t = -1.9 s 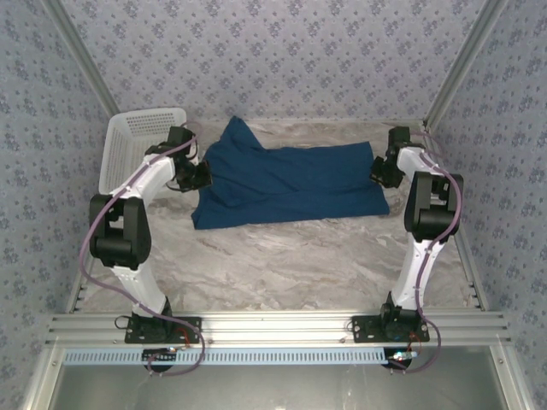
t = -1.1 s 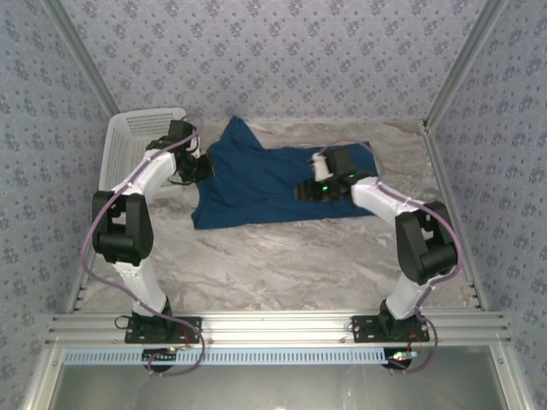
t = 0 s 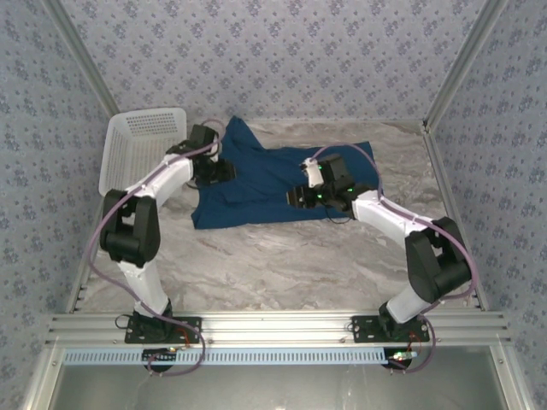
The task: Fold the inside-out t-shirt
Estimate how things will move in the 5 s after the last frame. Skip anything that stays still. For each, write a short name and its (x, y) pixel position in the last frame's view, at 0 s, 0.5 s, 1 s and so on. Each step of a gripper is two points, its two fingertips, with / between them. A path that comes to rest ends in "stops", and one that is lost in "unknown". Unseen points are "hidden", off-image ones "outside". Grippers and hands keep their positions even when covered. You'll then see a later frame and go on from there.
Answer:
dark blue t-shirt: (284, 181) (284, 181) (284, 181) (284, 181) (284, 181) (284, 181) (284, 181) (284, 191) (284, 212) (285, 216) (285, 216)
robot's left gripper: (218, 178)/(230, 175) (226, 205)/(238, 202) (229, 199)/(239, 197) (233, 187)/(233, 187) (244, 162)/(244, 162) (249, 162)/(257, 161) (222, 199)/(233, 197) (211, 220)/(222, 218) (208, 248)/(221, 244) (220, 199)/(234, 195) (206, 195)/(220, 191)
robot's right gripper: (290, 196)/(301, 194) (301, 198)/(313, 197) (301, 199)/(313, 198) (302, 200)/(313, 198) (303, 199)/(314, 198) (305, 202)/(316, 201) (353, 194)/(365, 198) (366, 207)/(376, 212) (370, 238)/(382, 244) (352, 190)/(364, 196) (358, 192)/(369, 197)

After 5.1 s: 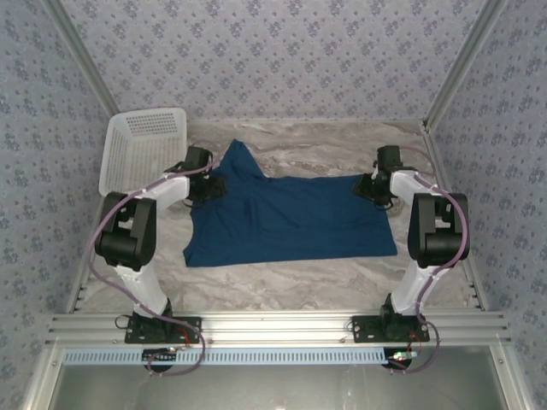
robot's left gripper: (206, 194)/(220, 190) (222, 211)/(236, 208) (219, 214)/(233, 211) (222, 170)/(237, 167) (230, 160)/(244, 158) (233, 171)/(246, 169) (237, 172)/(243, 171) (243, 159)/(243, 159) (244, 159)/(244, 159) (259, 145)/(265, 143) (236, 145)/(247, 143)
robot's right gripper: (357, 192)/(368, 197) (354, 199)/(366, 204) (362, 202)/(374, 207) (374, 173)/(386, 179) (376, 177)/(380, 179) (377, 178)/(378, 179) stops

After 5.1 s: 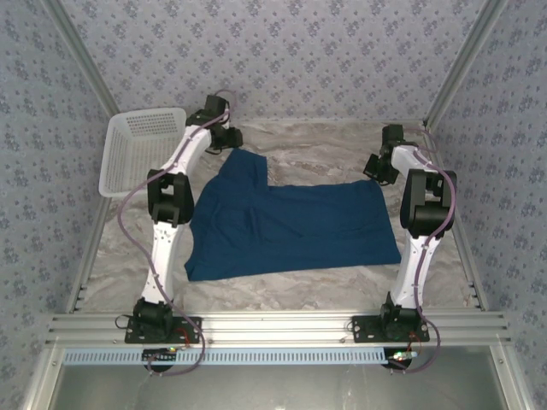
dark blue t-shirt: (286, 225) (286, 225) (286, 225) (286, 224) (287, 226) (288, 231) (288, 232) (289, 233) (290, 234) stops
robot's left gripper: (227, 145)/(238, 143) (229, 150)/(240, 148) (234, 151)/(237, 150) (230, 146)/(230, 146) (220, 151)/(220, 151) (218, 195)/(218, 195) (223, 191)/(223, 191) (216, 180)/(216, 180) (213, 184)/(213, 184) (215, 208)/(215, 208) (214, 220)/(214, 220)
robot's right gripper: (373, 177)/(374, 177) (373, 177)/(374, 177) (373, 177)/(373, 177) (375, 172)/(375, 172) (380, 175)/(381, 176) (385, 213)/(386, 213) (390, 202)/(390, 202) (396, 191)/(397, 192) (396, 193)/(396, 193) (396, 195)/(397, 195) (397, 201)/(397, 202)

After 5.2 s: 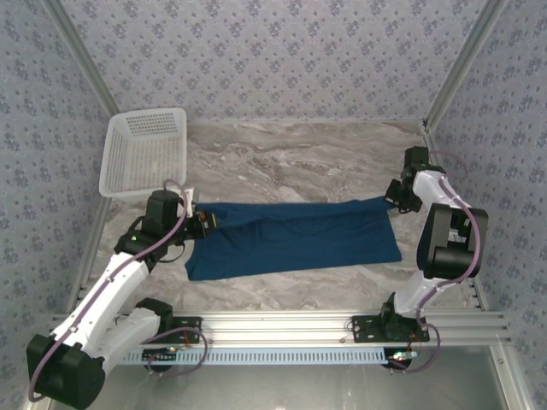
robot's left gripper: (213, 219)/(213, 219) (209, 220)/(209, 220) (212, 241)/(212, 241) (214, 244)/(214, 244) (209, 247)/(209, 247) (214, 250)/(214, 250) (214, 251)/(225, 246) (236, 226)/(249, 225) (250, 227)/(250, 227) (293, 242)/(294, 242) (232, 226)/(246, 226)
robot's right gripper: (397, 204)/(397, 205) (396, 213)/(396, 213) (368, 198)/(381, 203) (305, 213)/(315, 214) (313, 206)/(324, 208) (313, 203)/(325, 206) (308, 206)/(320, 207) (305, 207)/(317, 207) (314, 205)/(326, 206) (331, 201)/(343, 202) (331, 205)/(343, 207)

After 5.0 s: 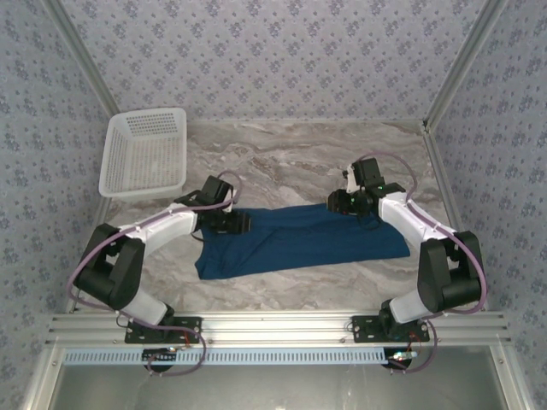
robot's left gripper: (232, 227)/(246, 226) (241, 233)/(243, 233) (270, 243)/(271, 243) (259, 233)/(269, 235) (205, 218)/(220, 214) (207, 218)/(216, 215) (212, 205)/(212, 205) (210, 194)/(210, 194) (203, 191)/(211, 185) (229, 201)/(241, 196) (236, 225)/(247, 222)
robot's right gripper: (331, 205)/(343, 207) (331, 205)/(343, 207) (333, 206)/(345, 208) (324, 207)/(337, 208) (315, 217)/(327, 217) (325, 234)/(337, 235) (330, 239)/(341, 240) (331, 239)/(342, 240) (332, 237)/(343, 238) (336, 200)/(348, 202) (348, 201)/(357, 205)

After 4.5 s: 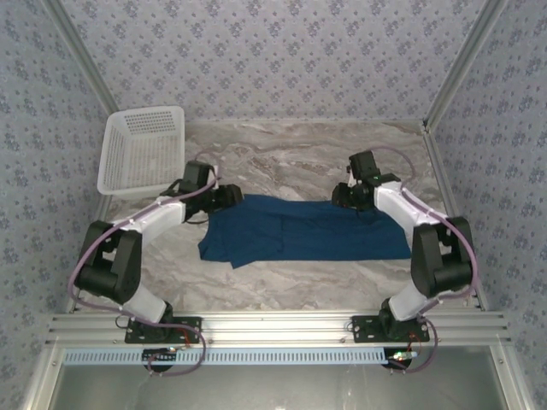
dark blue t-shirt: (301, 229) (304, 227) (306, 226) (305, 226) (304, 226) (303, 226) (304, 226) (304, 227) (301, 229) (295, 230) (290, 231)
robot's left gripper: (229, 200)/(240, 196) (236, 225)/(247, 222) (238, 222)/(250, 219) (232, 221)/(246, 218) (201, 228)/(220, 222) (209, 223)/(230, 220) (216, 221)/(228, 221) (235, 218)/(235, 218) (207, 231)/(207, 231) (202, 233)/(202, 233) (229, 213)/(229, 213)
robot's right gripper: (336, 200)/(348, 203) (347, 201)/(357, 205) (352, 195)/(362, 199) (311, 221)/(322, 221) (308, 232)/(320, 232) (306, 229)/(318, 229) (307, 229)/(319, 229) (308, 230)/(320, 229) (318, 226)/(330, 225) (324, 224)/(336, 223) (328, 224)/(340, 224)

